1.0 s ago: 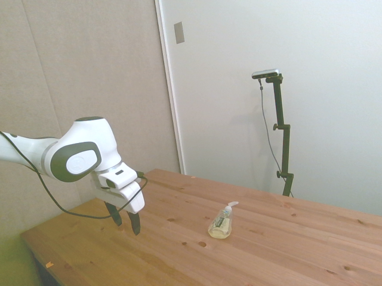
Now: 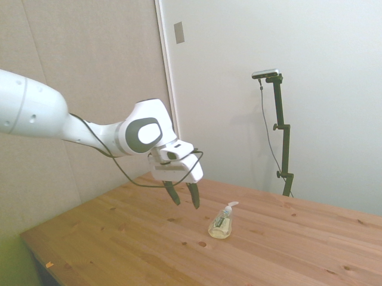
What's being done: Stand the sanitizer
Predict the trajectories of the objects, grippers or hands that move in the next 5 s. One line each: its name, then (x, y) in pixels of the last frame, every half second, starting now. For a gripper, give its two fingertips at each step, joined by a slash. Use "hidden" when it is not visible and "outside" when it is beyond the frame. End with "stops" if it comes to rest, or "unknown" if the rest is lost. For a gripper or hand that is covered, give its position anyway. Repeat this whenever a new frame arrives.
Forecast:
clear sanitizer pump bottle: (221, 223) (221, 223) (221, 223) (221, 223) (221, 223) (221, 223) (217, 222) (212, 213) (212, 203) (214, 196) (221, 190)
robot gripper: (178, 204)/(197, 208) (205, 200)/(224, 203) (215, 202)/(234, 205) (219, 208)/(237, 211) (223, 209)/(240, 213) (227, 210)/(239, 213) (229, 210)/(235, 212) (228, 199)/(231, 201) (227, 186)/(228, 187) (226, 176)/(225, 178) (227, 167)/(225, 171)

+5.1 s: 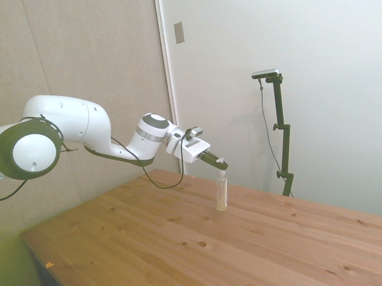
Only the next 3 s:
clear sanitizer pump bottle: (222, 188) (224, 197) stops
robot gripper: (227, 166)/(225, 169) (229, 173)/(226, 178) (229, 175)/(226, 181) (230, 177)/(226, 184) (231, 179)/(226, 187) (217, 178)/(215, 187) (204, 176)/(205, 187)

